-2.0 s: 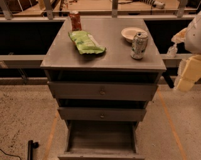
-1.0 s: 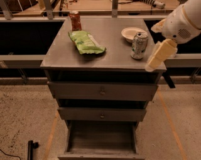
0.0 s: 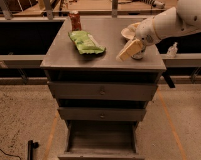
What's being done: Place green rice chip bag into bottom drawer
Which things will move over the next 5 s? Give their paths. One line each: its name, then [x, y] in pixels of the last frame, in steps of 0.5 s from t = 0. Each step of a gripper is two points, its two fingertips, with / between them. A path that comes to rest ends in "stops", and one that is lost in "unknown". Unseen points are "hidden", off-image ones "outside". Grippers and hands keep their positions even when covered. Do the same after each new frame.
green rice chip bag: [86, 43] [86, 43] [86, 43] [86, 43] [84, 42] [83, 41] [83, 40] [87, 43] [89, 45] [90, 46] [91, 57]
robot gripper: [118, 59]/[128, 27] [106, 57]/[119, 27] [92, 55]/[107, 29] [80, 55]/[96, 32] [73, 56]/[90, 34] [74, 53]/[87, 36] [78, 48]/[83, 41] [86, 49]/[90, 40] [90, 52]/[94, 41] [90, 54]/[95, 43] [91, 65]/[96, 54]

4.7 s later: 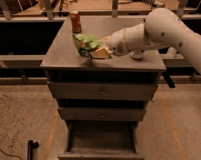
green rice chip bag: [91, 47] [92, 62] [95, 83] [98, 103] [101, 114] [106, 120] [111, 127] [115, 132] [115, 134] [113, 135] [113, 137]
robot gripper: [90, 55]/[95, 43] [91, 70]/[96, 59] [94, 91]/[99, 81] [98, 111]/[102, 101] [100, 122]/[105, 112] [104, 126]/[108, 118] [109, 129]/[112, 124] [112, 132]/[114, 129] [112, 134]/[114, 131] [110, 135]/[112, 132] [108, 136]/[111, 132]

